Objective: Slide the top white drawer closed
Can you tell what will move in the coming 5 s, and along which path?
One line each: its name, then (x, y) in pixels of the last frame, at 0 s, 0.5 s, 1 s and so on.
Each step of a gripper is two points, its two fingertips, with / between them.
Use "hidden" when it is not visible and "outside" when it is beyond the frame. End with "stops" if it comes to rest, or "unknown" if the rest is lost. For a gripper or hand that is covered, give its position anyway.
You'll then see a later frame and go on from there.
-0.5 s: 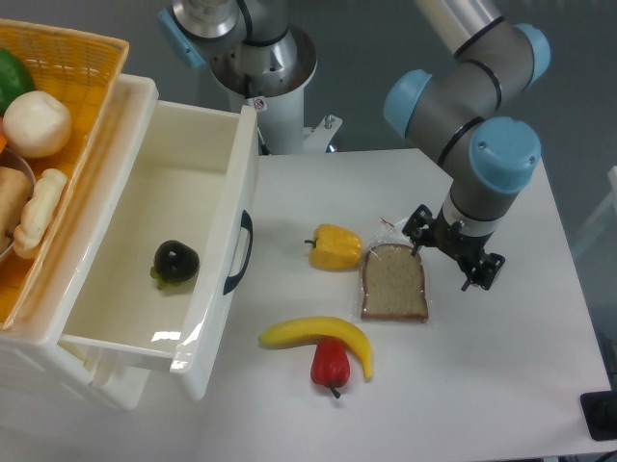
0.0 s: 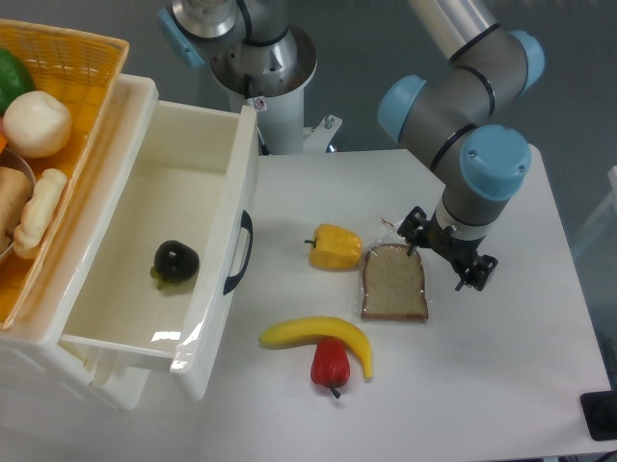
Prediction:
white drawer with black handle: (166, 244) (166, 244) (166, 244) (166, 244) (166, 244) (163, 244) (145, 241) (123, 238) (100, 235) (80, 233) (75, 232)
dark mangosteen: (174, 264) (174, 264) (174, 264) (174, 264) (174, 264) (173, 263) (158, 261) (135, 258) (123, 256) hidden hidden
gripper: (461, 285)/(416, 252) (409, 270)/(364, 241) (356, 270)/(336, 258) (308, 271)/(302, 269) (275, 259)/(271, 257) (259, 247)/(256, 245) (244, 242)/(241, 240) (222, 240)/(218, 237) (198, 236)/(194, 234) (178, 233)/(174, 230) (176, 233)/(172, 230)

